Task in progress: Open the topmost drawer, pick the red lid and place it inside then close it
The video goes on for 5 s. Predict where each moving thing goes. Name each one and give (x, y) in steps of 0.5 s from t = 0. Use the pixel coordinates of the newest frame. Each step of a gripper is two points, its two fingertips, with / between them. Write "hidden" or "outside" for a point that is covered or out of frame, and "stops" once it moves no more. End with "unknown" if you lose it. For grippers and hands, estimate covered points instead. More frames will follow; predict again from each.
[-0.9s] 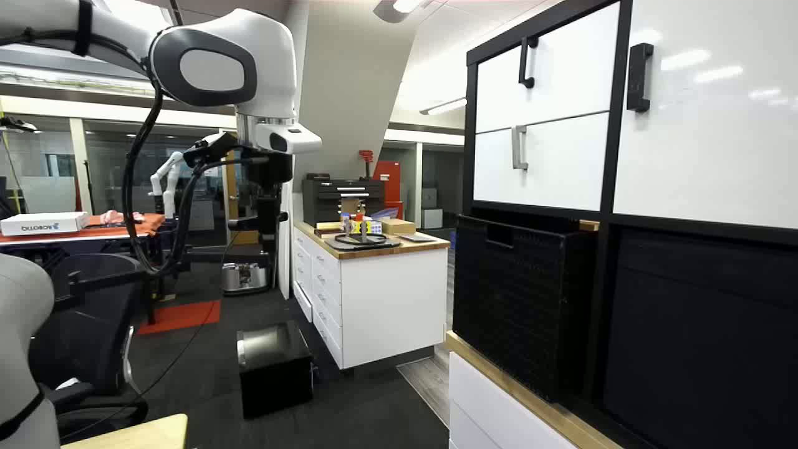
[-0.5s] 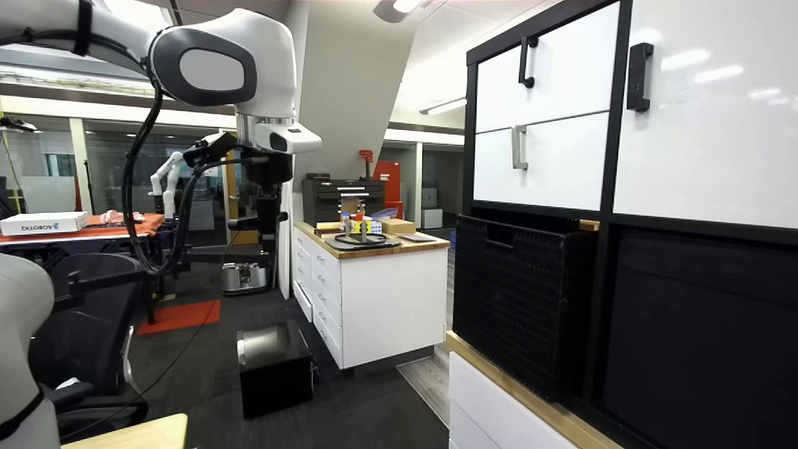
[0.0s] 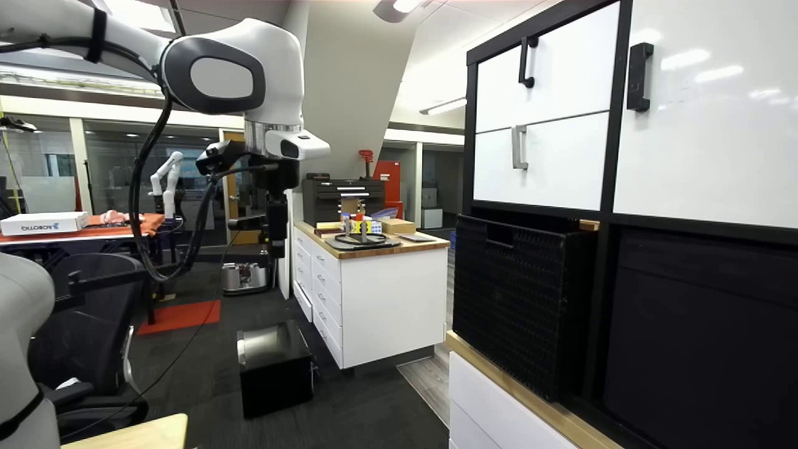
gripper: (280, 257)/(279, 237) (334, 286)/(320, 269) (397, 300)/(375, 286) (422, 300)/(396, 289) (422, 300)/(396, 289) (427, 296)/(400, 286) (455, 270)/(423, 265) (471, 238)/(435, 241) (472, 217)/(437, 228) (474, 217)/(441, 232) (480, 226)/(449, 241)

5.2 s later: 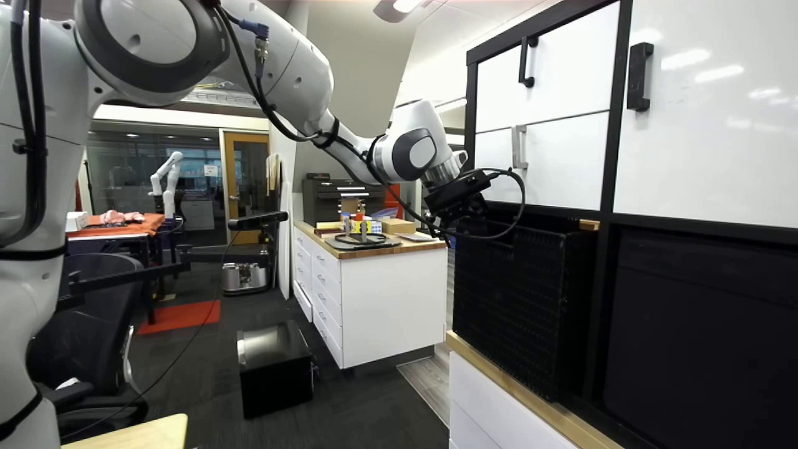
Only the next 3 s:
black woven basket drawer: (529, 301) (528, 301) (527, 301) (523, 301) (514, 304) stops
gripper: (481, 231)/(451, 246) (480, 234)/(464, 242) (468, 239)/(465, 241) (457, 240)/(456, 240) (441, 242)/(440, 243) (440, 234)/(423, 239) (443, 225)/(407, 227)

